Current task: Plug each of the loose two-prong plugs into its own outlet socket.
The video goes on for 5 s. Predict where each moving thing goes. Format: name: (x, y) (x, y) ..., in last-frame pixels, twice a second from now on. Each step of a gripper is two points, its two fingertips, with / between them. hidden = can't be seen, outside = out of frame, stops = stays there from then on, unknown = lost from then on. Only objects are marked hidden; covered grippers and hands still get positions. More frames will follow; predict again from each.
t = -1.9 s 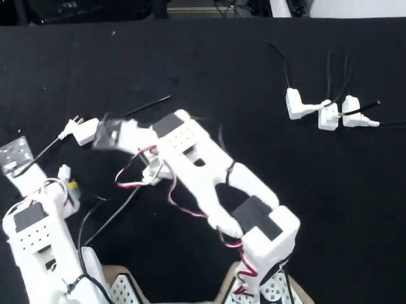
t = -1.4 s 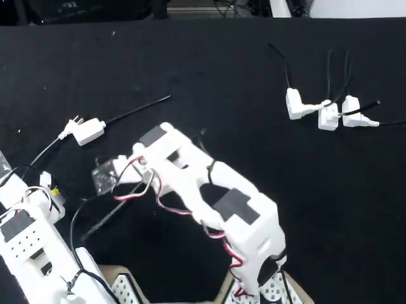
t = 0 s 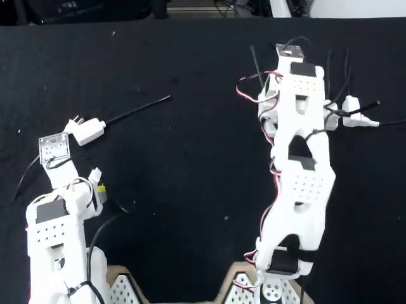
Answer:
white outlet socket with black cord: (88, 131) (88, 131) (88, 131) (88, 131) (88, 131) (88, 131) (88, 131) (89, 130) (91, 122) (95, 126) (108, 167)
white outlet socket with black cord: (270, 118) hidden hidden (277, 128) stops
white two-prong plug with black cord: (271, 115) hidden hidden (279, 123) stops
left gripper: (103, 188)/(95, 189) (103, 188)/(95, 189) (103, 188)/(95, 189) (103, 188)/(95, 189) (81, 166)/(71, 150) (87, 145)/(72, 126) (96, 136)/(80, 119) (99, 136)/(85, 121) (105, 116)/(89, 106) (106, 109)/(90, 105) (118, 149)/(100, 148)
right gripper: (265, 116)/(278, 114) (250, 103)/(268, 100) (235, 90)/(258, 85) (190, 157)/(203, 151) (178, 182)/(186, 175) stops

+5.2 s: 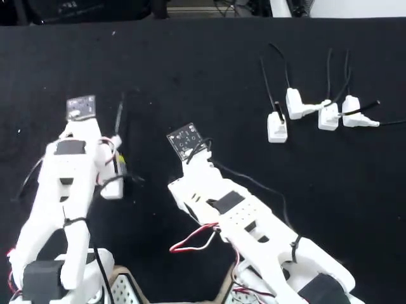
white outlet socket with black cord: (113, 183) (117, 187) (137, 188) (149, 187) stops
white two-prong plug with black cord: (70, 129) hidden (70, 129) hidden hidden hidden (70, 129) (70, 129) (71, 127) (71, 123) (70, 120)
left gripper: (123, 165)/(104, 165) (109, 170)/(92, 168) (127, 182)/(115, 180) (135, 161)/(125, 160) (121, 151)/(105, 156) (107, 164)/(79, 178) (82, 149)/(59, 151) (68, 137)/(56, 126) (75, 130)/(65, 122) (79, 125)/(69, 118) (76, 124)/(66, 117)

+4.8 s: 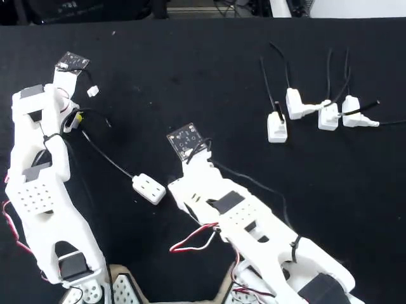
white two-prong plug with black cord: (70, 120) hidden hidden hidden (188, 161) (188, 161) hidden hidden (193, 170) (192, 168) (188, 173)
left gripper: (79, 122)/(69, 115) (71, 127)/(62, 120) (98, 130)/(88, 125) (172, 145)/(159, 142) (187, 154)/(170, 154) (128, 152)/(117, 153) (111, 155)/(103, 157) (95, 157)/(88, 161) stops
right gripper: (177, 184)/(185, 177) (177, 184)/(185, 177) (187, 181)/(196, 174) (232, 169)/(244, 166) (246, 172)/(258, 170) (203, 176)/(216, 171) (193, 168)/(205, 163) (182, 160)/(194, 156) (189, 172)/(193, 162) (190, 173)/(193, 162) (185, 178)/(189, 167)

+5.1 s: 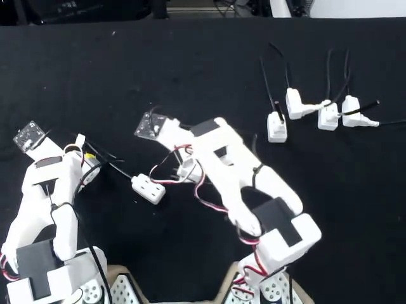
white two-prong plug with black cord: (187, 174) (186, 176) (185, 178) (183, 181) (182, 185) (181, 186) (193, 187) (192, 186) (200, 192) (193, 174) (183, 163)
left gripper: (95, 158)/(89, 162) (95, 158)/(89, 162) (95, 158)/(89, 162) (95, 158)/(89, 162) (95, 158)/(89, 162) (95, 158)/(89, 162) (95, 158)/(89, 162) (95, 158)/(89, 162) (95, 158)/(89, 162) (94, 153)/(88, 157) (99, 147)/(92, 151)
right gripper: (184, 179)/(188, 168) (182, 181)/(187, 170) (181, 183)/(187, 172) (179, 186)/(184, 175) (178, 190)/(183, 179) (178, 191)/(183, 180) (188, 191)/(195, 181) (188, 190)/(194, 180) (196, 196)/(203, 186) (190, 179)/(198, 171) (180, 169)/(189, 161)

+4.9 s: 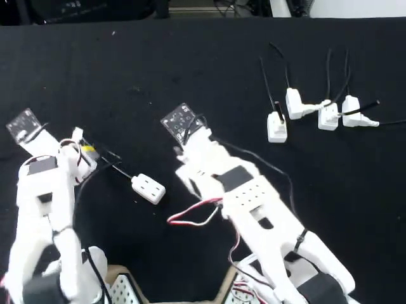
white two-prong plug with black cord: (188, 160) (163, 177) (157, 189) (157, 190) (155, 187) (155, 186) (153, 187) (153, 186) (151, 186) (147, 190) (151, 191)
left gripper: (93, 149)/(87, 153) (122, 139)/(115, 142) (143, 145)/(136, 148) (148, 157)/(140, 159) (140, 160)/(131, 162) (137, 158)/(129, 160) (144, 163)/(136, 165) (140, 167)/(131, 168) (129, 169)/(121, 170) (123, 164)/(115, 165) (125, 168)/(112, 172)
right gripper: (185, 166)/(193, 158) (161, 182)/(169, 173) (155, 194)/(162, 185) (155, 196)/(163, 187) (154, 194)/(161, 184) (153, 192)/(161, 183) (151, 192)/(159, 183) (151, 193)/(159, 183) (150, 192)/(157, 183) (145, 196)/(153, 186) (149, 196)/(157, 187)

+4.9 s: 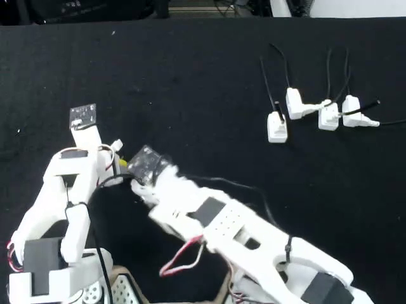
white outlet socket with black cord: (148, 189) (146, 184) (141, 184) (141, 184) (142, 184) (142, 184) (142, 184) (142, 184) (142, 185) (156, 191) (159, 193)
white two-prong plug with black cord: (149, 193) (160, 183) (157, 187) (158, 187) (159, 187) (159, 187) (159, 187) (157, 188) (156, 190) (173, 180) (178, 175)
left gripper: (125, 164)/(117, 166) (124, 183)/(91, 194) (122, 163)/(114, 165) (131, 163)/(122, 165) (139, 163)/(131, 165) (139, 165)/(131, 167) (139, 163)/(131, 165) (120, 163)/(113, 165) (120, 171)/(112, 173) (136, 183)/(126, 184) (118, 176)/(108, 177)
right gripper: (147, 198)/(155, 189) (159, 189)/(166, 180) (155, 193)/(162, 184) (155, 193)/(163, 184) (155, 193)/(163, 184) (155, 193)/(163, 184) (155, 193)/(164, 184) (155, 194)/(163, 184) (154, 195)/(161, 186) (169, 186)/(178, 178) (174, 181)/(183, 172)

